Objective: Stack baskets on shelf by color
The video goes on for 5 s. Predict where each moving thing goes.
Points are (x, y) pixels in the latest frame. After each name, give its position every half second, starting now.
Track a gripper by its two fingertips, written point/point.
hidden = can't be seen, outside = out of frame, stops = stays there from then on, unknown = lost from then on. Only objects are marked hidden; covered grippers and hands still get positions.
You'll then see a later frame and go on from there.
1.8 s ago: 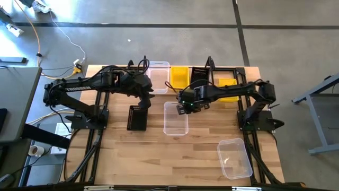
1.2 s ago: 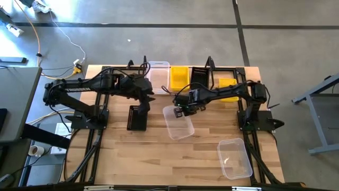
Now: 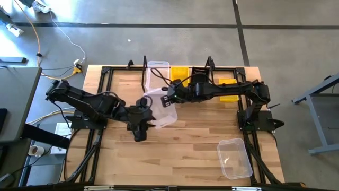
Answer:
clear plastic basket: (160, 108) (161, 107) (161, 105) (161, 104) (156, 103) (154, 102) (152, 101) (152, 101) (154, 96) (158, 80) (159, 72)
robot's left gripper: (156, 120)/(156, 125) (156, 123)/(155, 129) (151, 123)/(149, 128) (155, 123)/(153, 128) (153, 120)/(152, 125) (149, 116)/(147, 120) (149, 117)/(149, 118) (150, 119)/(149, 119) (154, 113)/(154, 113) (160, 98)/(160, 98) (159, 88)/(159, 88)
robot's right gripper: (168, 97)/(168, 97) (170, 99)/(170, 99) (169, 101)/(169, 101) (171, 96)/(171, 96) (165, 95)/(165, 95) (163, 96)/(163, 96) (164, 96)/(164, 96) (163, 95)/(167, 94) (175, 89)/(177, 87) (183, 82)/(185, 79) (185, 74)/(188, 71)

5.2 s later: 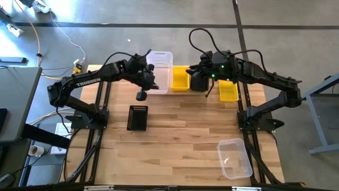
robot's left gripper: (158, 88)/(158, 88) (157, 85)/(157, 85) (155, 88)/(155, 88) (157, 88)/(157, 88) (157, 87)/(157, 88) (159, 78)/(159, 83) (158, 71)/(159, 76) (157, 69)/(157, 75) (157, 69)/(157, 75) (158, 72)/(158, 77) (159, 72)/(158, 77)
robot's right gripper: (186, 71)/(189, 68) (188, 66)/(191, 63) (189, 62)/(193, 60) (189, 61)/(193, 59) (189, 61)/(193, 58) (190, 61)/(193, 59) (197, 75)/(200, 73) (212, 90)/(216, 87) (216, 102)/(219, 99) (226, 110)/(228, 107) (230, 107)/(232, 103)

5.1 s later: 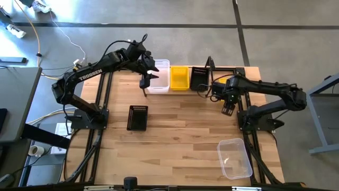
yellow basket: (228, 90) (228, 90) (228, 90) (228, 89) (229, 91) (231, 96) (219, 101) (191, 85) (182, 72) (179, 64) (180, 69)
robot's left gripper: (159, 72)/(158, 77) (158, 72)/(158, 77) (158, 72)/(158, 77) (158, 72)/(158, 77) (158, 72)/(158, 77) (158, 72)/(158, 77) (158, 71)/(158, 76) (152, 70)/(153, 75) (149, 68)/(151, 73) (142, 69)/(144, 74) (142, 69)/(144, 74)
robot's right gripper: (229, 107)/(231, 103) (227, 103)/(228, 99) (227, 103)/(228, 99) (226, 103)/(227, 99) (227, 102)/(227, 101) (227, 104)/(227, 104) (214, 108)/(214, 108) (189, 95)/(189, 95) (178, 72)/(178, 72) (179, 75)/(179, 75) (178, 80)/(178, 80)

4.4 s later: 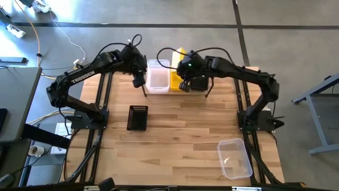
yellow basket: (179, 63) (180, 68) (181, 73) (181, 75) stops
robot's left gripper: (143, 69)/(145, 74) (142, 69)/(144, 75) (142, 69)/(143, 74) (142, 69)/(143, 74) (142, 69)/(143, 74) (142, 69)/(143, 74) (141, 70)/(143, 75) (138, 83)/(140, 87) (130, 96)/(133, 100) (125, 108)/(129, 110) (126, 112)/(131, 113)
robot's right gripper: (179, 75)/(179, 75) (179, 79)/(179, 79) (179, 84)/(179, 84) (180, 85)/(180, 85) (181, 85)/(182, 84) (181, 85)/(181, 82) (184, 88)/(185, 85) (182, 83)/(183, 80) (188, 78)/(189, 75) (190, 77)/(191, 74) (189, 82)/(190, 78)

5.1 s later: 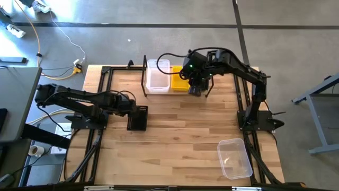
black basket: (138, 118) (141, 117) (145, 116) (155, 110) (160, 105) (165, 103) (166, 102) (167, 101) (169, 101) (176, 98) (187, 85)
robot's left gripper: (127, 113)/(132, 113) (130, 114)/(134, 114) (138, 112)/(138, 112) (148, 106)/(148, 106) (153, 99)/(153, 99) (158, 97)/(158, 97) (158, 96)/(158, 96) (159, 96)/(159, 96) (158, 96)/(161, 96) (155, 88)/(160, 89) (153, 79)/(157, 82)
robot's right gripper: (189, 83)/(190, 79) (189, 84)/(189, 81) (184, 96)/(184, 93) (180, 107)/(179, 103) (173, 114)/(172, 110) (171, 121)/(170, 117) (171, 120)/(169, 117) (171, 116)/(171, 116) (173, 116)/(173, 116) (179, 112)/(179, 112) (183, 98)/(183, 98)

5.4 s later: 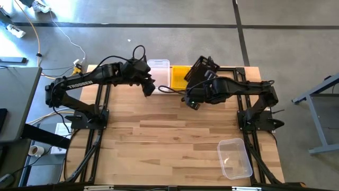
black basket: (201, 72) (201, 72) (201, 73) (200, 74) (201, 76) (201, 76) (202, 78) stops
robot's left gripper: (151, 76)/(155, 80) (150, 71)/(154, 76) (148, 67)/(152, 70) (147, 65)/(151, 69) stops
robot's right gripper: (196, 87)/(196, 87) (199, 84)/(199, 84) (199, 85)/(199, 85) (201, 85)/(201, 85) (200, 86)/(200, 86) (202, 86)/(202, 86) (202, 87)/(202, 86) (202, 88)/(202, 86) (197, 94)/(198, 91) (198, 92)/(200, 90) (194, 90)/(195, 88)

